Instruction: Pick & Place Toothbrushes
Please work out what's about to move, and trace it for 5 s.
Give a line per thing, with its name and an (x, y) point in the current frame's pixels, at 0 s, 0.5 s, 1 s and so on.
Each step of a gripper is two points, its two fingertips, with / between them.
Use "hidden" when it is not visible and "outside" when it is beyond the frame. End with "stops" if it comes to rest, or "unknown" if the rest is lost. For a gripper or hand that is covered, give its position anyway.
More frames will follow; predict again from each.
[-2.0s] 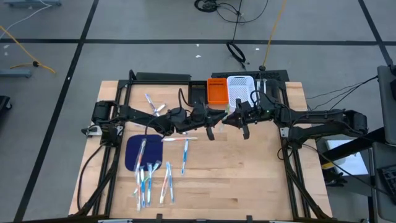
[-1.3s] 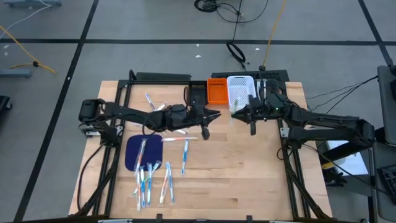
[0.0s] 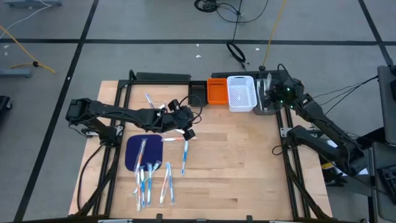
robot's left gripper: (193, 114)/(195, 118) (193, 114)/(195, 119) (193, 114)/(195, 119) (193, 114)/(195, 119) (193, 114)/(195, 119) (183, 117)/(186, 122) (173, 123)/(174, 128) (170, 125)/(170, 130) (170, 125)/(170, 130) (170, 129)/(170, 132) (172, 128)/(172, 128)
robot's right gripper: (266, 91)/(267, 90) (266, 94)/(266, 94) (264, 96)/(264, 96) (263, 98)/(264, 97) (261, 98)/(266, 96) (250, 99)/(252, 96) (244, 113)/(244, 109) (241, 120)/(240, 116) (239, 124)/(238, 119) stops

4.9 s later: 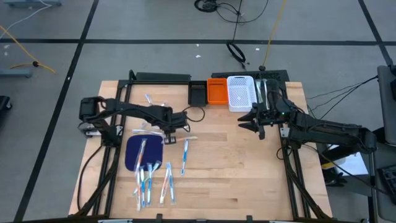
purple wrapped toothbrush: (172, 128) (191, 121) (202, 116) (209, 113) (215, 112) (221, 110) (223, 109) (228, 100) (239, 83) (244, 79) (242, 84)
robot's left gripper: (171, 128)/(171, 129) (191, 122)/(191, 122) (207, 114)/(207, 114) (216, 114)/(216, 114) (219, 113)/(219, 113) (220, 113)/(220, 113) (220, 113)/(220, 114) (212, 111)/(214, 118) (211, 119)/(213, 126) (211, 119)/(213, 126) (208, 116)/(210, 123)
robot's right gripper: (239, 124)/(238, 120) (232, 123)/(231, 119) (227, 119)/(227, 113) (228, 116)/(227, 110) (225, 114)/(225, 108) (221, 112)/(221, 109) (221, 110)/(221, 109) (227, 98)/(227, 98) (240, 80)/(240, 80) (244, 81)/(245, 81) (242, 84)/(244, 83)

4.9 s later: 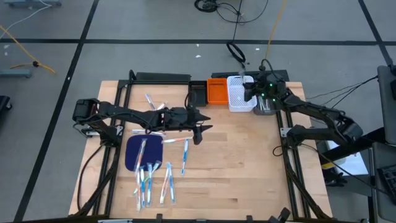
purple wrapped toothbrush: (243, 82) (239, 93) (238, 97) stops
purple wrapped toothbrush: (153, 115) (153, 115) (153, 115) (153, 115) (153, 115) (154, 115) (154, 115) (157, 114) (170, 111) (189, 104) (201, 104)
robot's left gripper: (210, 118)/(212, 125) (203, 112)/(206, 118) (173, 103)/(178, 107) (155, 107)/(160, 110) (157, 109)/(162, 113) (157, 110)/(162, 113) (159, 111)/(159, 111) (160, 110)/(160, 110) (175, 105)/(175, 105) (192, 101)/(192, 101) (203, 103)/(203, 103)
robot's right gripper: (242, 83)/(244, 83) (241, 84)/(244, 82) (239, 88)/(241, 86) (236, 90)/(238, 88) (235, 90)/(237, 88) (235, 90)/(237, 88) (235, 90)/(237, 88) (235, 90)/(237, 88) (233, 93)/(235, 90) (227, 99)/(227, 96) (223, 105)/(223, 101)

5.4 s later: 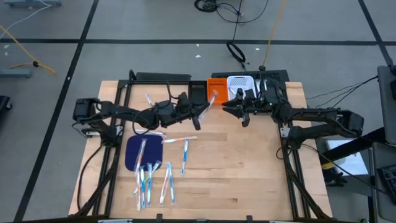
purple wrapped toothbrush: (208, 106) (215, 108) (219, 109) (219, 109) (223, 104) (236, 93) (246, 91) (247, 92) (246, 93) (241, 95) (241, 95)
robot's left gripper: (210, 104)/(210, 104) (222, 105)/(222, 105) (222, 107)/(222, 107) (221, 107)/(221, 107) (213, 105)/(216, 111) (194, 111)/(197, 117) (193, 111)/(196, 117) (192, 110)/(195, 116) (190, 110)/(193, 116) (185, 108)/(189, 113) (162, 102)/(167, 105)
robot's right gripper: (223, 107)/(222, 104) (223, 107)/(222, 103) (224, 103)/(223, 100) (223, 103)/(223, 102) (226, 96)/(226, 95) (241, 81)/(241, 81) (249, 83)/(249, 83) (248, 84)/(250, 83) (246, 83)/(251, 80) (243, 86)/(247, 82) (238, 96)/(241, 91)

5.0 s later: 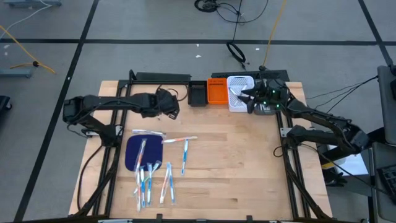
purple wrapped toothbrush: (153, 107) (153, 107) (153, 107) (153, 107) (153, 107) (152, 107) (166, 100) (188, 98) (203, 103) (214, 107) (224, 110)
robot's left gripper: (162, 102)/(167, 105) (149, 110)/(155, 111) (151, 112)/(157, 111) (151, 111)/(157, 110) (150, 114)/(156, 114) (153, 114)/(154, 114) (162, 109)/(162, 109) (188, 106)/(188, 106) (202, 113)/(202, 113) (217, 117)/(217, 118) (224, 118)/(224, 118)
robot's right gripper: (238, 96)/(241, 91) (235, 101)/(237, 96) (234, 102)/(237, 96) (234, 102)/(237, 96) (234, 102)/(237, 96) (234, 102)/(237, 96) (234, 102)/(237, 97) (229, 108)/(230, 102) (228, 111)/(227, 104) stops

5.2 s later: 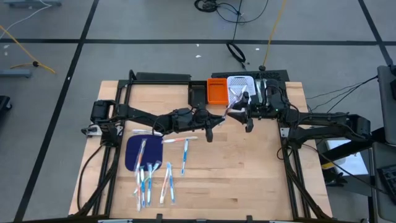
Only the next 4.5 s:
purple wrapped toothbrush: (228, 111) (229, 108) (231, 105) (232, 102) (238, 96) (243, 90) (245, 90) (245, 93) stops
robot's left gripper: (224, 118)/(224, 119) (224, 118)/(224, 119) (222, 115)/(225, 122) (207, 110)/(211, 118) (196, 119)/(199, 127) (190, 124)/(193, 132) (185, 126)/(188, 133) (179, 128)/(183, 136) (174, 133)/(177, 141) (171, 135)/(174, 143)
robot's right gripper: (227, 112)/(227, 106) (227, 111)/(227, 110) (228, 108)/(228, 108) (233, 99)/(233, 98) (242, 85)/(242, 85) (245, 85)/(245, 85) (247, 87)/(247, 87) (245, 89)/(248, 87) (236, 94)/(238, 91) (230, 101)/(232, 98)

